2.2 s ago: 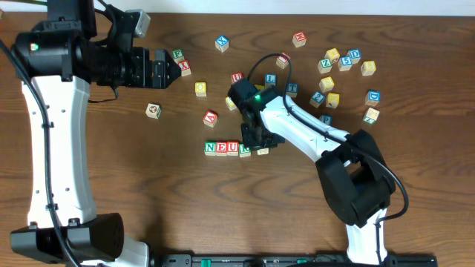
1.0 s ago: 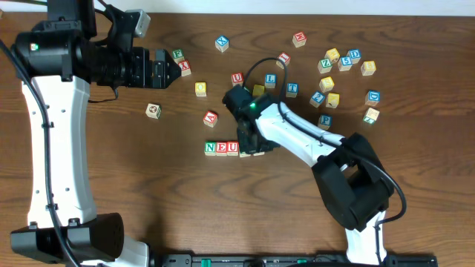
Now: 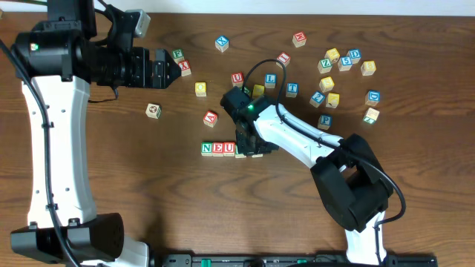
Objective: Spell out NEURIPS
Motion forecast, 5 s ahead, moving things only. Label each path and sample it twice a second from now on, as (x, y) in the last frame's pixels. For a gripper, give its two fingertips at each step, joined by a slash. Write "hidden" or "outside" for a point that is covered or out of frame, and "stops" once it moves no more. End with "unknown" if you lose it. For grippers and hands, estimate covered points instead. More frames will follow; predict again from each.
right gripper: (249, 152)/(265, 151) (251, 153)/(266, 152) (252, 154)/(268, 152) (253, 153)/(269, 151) (253, 152)/(270, 151) (254, 152)/(270, 150) (255, 151)/(271, 149) (253, 154)/(270, 152) (252, 154)/(270, 153) (255, 148)/(273, 148) (260, 143)/(277, 144)

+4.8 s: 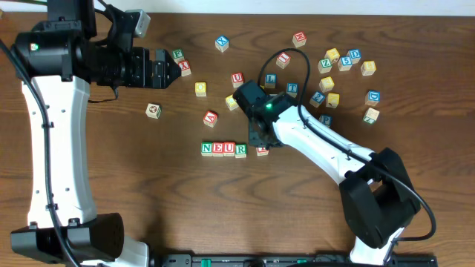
red I block: (262, 149) (262, 149) (262, 149) hidden hidden hidden hidden hidden hidden hidden (249, 150)
right gripper: (258, 144)/(275, 144) (264, 142)/(281, 143) (266, 150)/(281, 150) (260, 152)/(272, 152) (261, 156)/(270, 156) (260, 156)/(268, 156) (258, 155)/(266, 155) (256, 154)/(263, 154) (253, 155)/(260, 154) (250, 156)/(258, 155) (257, 153)/(264, 153)

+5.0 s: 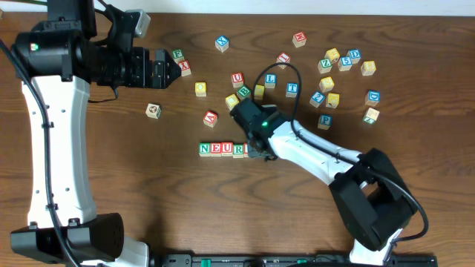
right gripper: (257, 153)/(264, 153) (275, 145)/(283, 145) (295, 136)/(303, 137) (312, 132)/(319, 135) (320, 131)/(329, 135) (319, 133)/(333, 139) (317, 131)/(336, 139) (316, 129)/(340, 139) (319, 126)/(347, 135) (317, 123)/(345, 131) (318, 120)/(343, 126)

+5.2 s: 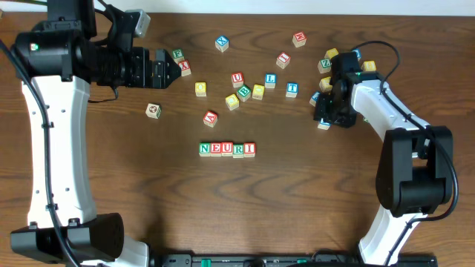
right gripper: (318, 119)/(342, 124) (318, 119)/(339, 124) (318, 120)/(336, 124) (317, 121)/(333, 124) (317, 121)/(332, 125) (318, 119)/(333, 122) (314, 118)/(328, 121) (288, 125)/(303, 127) (274, 135)/(289, 136) (269, 144)/(283, 145) (264, 149)/(279, 150)

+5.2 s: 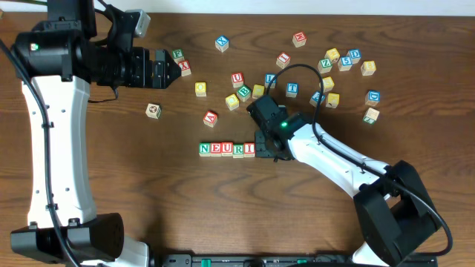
right gripper: (263, 151)/(278, 152) (260, 151)/(275, 152) (256, 154)/(271, 154) (257, 154)/(272, 154) (258, 154)/(273, 154) (258, 154)/(273, 154) (258, 154)/(273, 154) (258, 153)/(274, 153) (257, 152)/(275, 152) (264, 142)/(283, 143) (300, 96)/(320, 99)

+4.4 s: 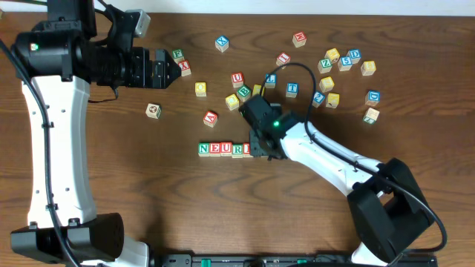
right gripper: (257, 151)/(275, 151) (293, 105)/(313, 108) (315, 81)/(337, 85) (317, 83)/(341, 85) (321, 75)/(344, 76) (320, 76)/(343, 76) (319, 79)/(342, 79) (315, 88)/(337, 86) (312, 86)/(337, 83) (315, 85)/(333, 82) (316, 86)/(331, 83)

